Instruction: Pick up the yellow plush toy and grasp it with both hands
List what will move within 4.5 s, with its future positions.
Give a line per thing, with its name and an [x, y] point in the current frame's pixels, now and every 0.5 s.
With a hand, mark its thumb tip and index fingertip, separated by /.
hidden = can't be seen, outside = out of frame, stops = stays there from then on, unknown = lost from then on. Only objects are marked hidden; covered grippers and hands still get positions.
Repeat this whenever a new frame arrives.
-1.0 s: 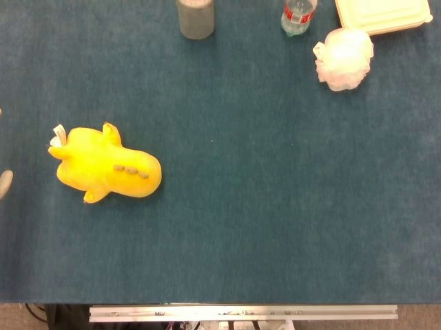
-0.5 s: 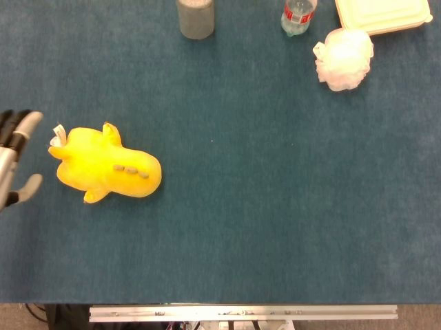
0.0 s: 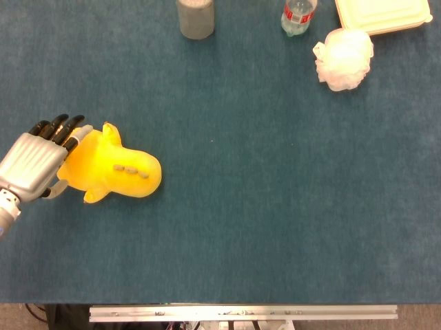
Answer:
yellow plush toy: [105, 165] [105, 165] [109, 166] [119, 164] [136, 159] [171, 154] [201, 154] [210, 153] [220, 147] [233, 140]
left robot hand: [65, 181]/[91, 127] [75, 184]/[99, 131] [89, 182]/[111, 134] [101, 176]/[116, 136] [117, 169]/[127, 130] [153, 167]/[163, 125] [183, 168]/[192, 126] [191, 166]/[202, 123] [189, 166]/[201, 98] [160, 158]/[166, 85]
right robot hand: outside outside outside outside [418, 142]/[413, 107] [342, 171]/[327, 101] [271, 177]/[245, 107] [249, 169]/[225, 127] [255, 168]/[229, 126] [269, 163]/[245, 119]

